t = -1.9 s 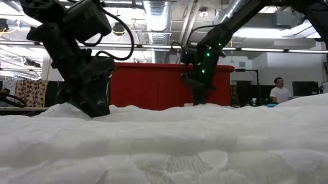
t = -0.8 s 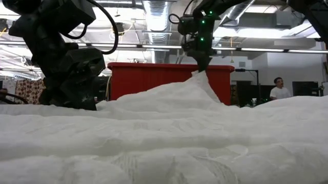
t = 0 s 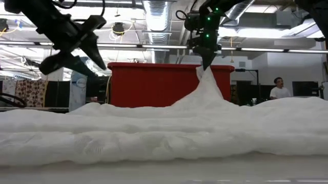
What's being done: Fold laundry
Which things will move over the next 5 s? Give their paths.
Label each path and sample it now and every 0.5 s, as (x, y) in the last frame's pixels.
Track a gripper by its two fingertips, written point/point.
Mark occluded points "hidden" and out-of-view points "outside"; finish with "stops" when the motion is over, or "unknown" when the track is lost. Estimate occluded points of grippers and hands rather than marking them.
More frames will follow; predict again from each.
robot's left gripper: (96, 76)/(105, 69) (97, 84)/(106, 80) (95, 96)/(108, 91) (93, 110)/(109, 104) (103, 110)/(110, 106) (75, 104)/(75, 104) (70, 103)/(70, 103) (57, 86)/(66, 84) (92, 88)/(100, 84) (99, 107)/(105, 104) (94, 118)/(98, 117)

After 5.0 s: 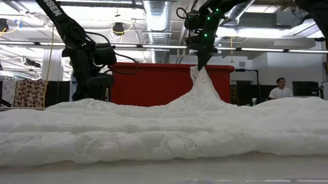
white lace garment: (168, 127) (168, 127) (164, 106) (161, 84) (158, 62) (149, 62) (140, 62) (131, 61) (185, 63) (210, 60) (178, 56)
robot's left gripper: (94, 118)/(98, 117) (89, 115)/(89, 115) (95, 81)/(95, 81) (102, 40)/(102, 40) outside outside outside outside outside outside outside
robot's right gripper: (199, 70)/(199, 70) (202, 71)/(202, 71) (211, 56)/(211, 56) (221, 18)/(222, 18) outside outside outside outside outside outside outside

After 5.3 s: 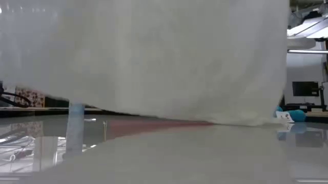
white lace garment: (150, 58) (165, 60) (181, 61) (191, 65) (178, 78) (164, 91) (163, 107) (162, 122) (163, 134) (167, 141) (167, 141)
robot's left gripper: outside outside outside outside outside outside (78, 4)/(78, 4) (75, 68)/(75, 68) (74, 79)/(74, 78) (77, 83)/(83, 79) (78, 53)/(78, 47)
robot's right gripper: outside outside outside outside outside outside outside (241, 50)/(241, 50) (237, 82)/(238, 83) (232, 85)/(238, 88) (230, 72)/(230, 77)

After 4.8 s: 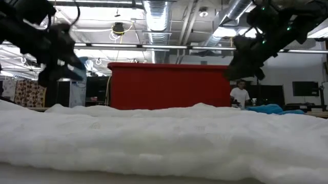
robot's left gripper: (83, 77)/(86, 68) (83, 62)/(83, 62) (71, 103)/(71, 103) (33, 115)/(33, 115) (77, 73)/(77, 73) (108, 64)/(109, 62) (106, 72)/(111, 68) (102, 80)/(107, 77) (101, 104)/(105, 103) (99, 110)/(103, 111) (100, 123)/(102, 123)
robot's right gripper: (222, 75)/(226, 79) (259, 87)/(259, 87) (293, 125)/(293, 125) outside outside (284, 71)/(284, 74) (227, 61)/(229, 64) (234, 104)/(234, 103) (236, 119)/(236, 118) stops

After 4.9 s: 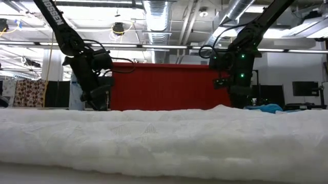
white lace garment: (168, 142) (167, 141) (167, 140) (167, 140) (166, 140) (166, 139) (166, 135) (166, 132) (166, 130) (167, 128) (169, 127)
robot's left gripper: (100, 120)/(103, 120) (101, 117)/(101, 117) (98, 116)/(98, 116) (97, 116)/(97, 116) (98, 116)/(98, 116) (95, 116)/(95, 116) (94, 107)/(94, 107) (95, 92)/(95, 92) (82, 90)/(82, 90) (77, 81)/(77, 81) (65, 82)/(65, 82)
robot's right gripper: (234, 120)/(234, 119) (223, 106)/(223, 106) (226, 106)/(226, 106) (223, 105)/(224, 105) (226, 119)/(227, 118) (225, 109)/(225, 109) (223, 92)/(223, 92) (225, 79)/(225, 79) (235, 74)/(235, 74) (242, 69)/(242, 69) (259, 65)/(259, 65)

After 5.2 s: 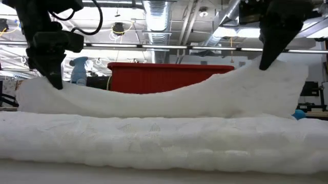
white lace garment: (169, 127) (173, 129) (174, 130) (175, 130) (175, 130) (175, 130) (175, 130) (175, 130) (175, 132) (168, 139) (168, 139)
robot's left gripper: (61, 89)/(61, 89) (59, 90)/(59, 86) (61, 87)/(62, 83) (41, 104)/(38, 104) (21, 101)/(21, 101) (22, 90)/(21, 90) (90, 89)/(90, 89) (76, 108)/(76, 108) (72, 108)/(72, 108) (74, 106)/(74, 106) (95, 111)/(95, 111)
robot's right gripper: (264, 68)/(264, 69) (266, 71)/(266, 71) (276, 72)/(276, 72) (277, 72)/(276, 72) (277, 72)/(276, 72) (277, 72)/(276, 72) (276, 72)/(276, 72) (278, 71)/(278, 71) (293, 69)/(288, 71) (277, 88)/(273, 87) (262, 106)/(262, 106)

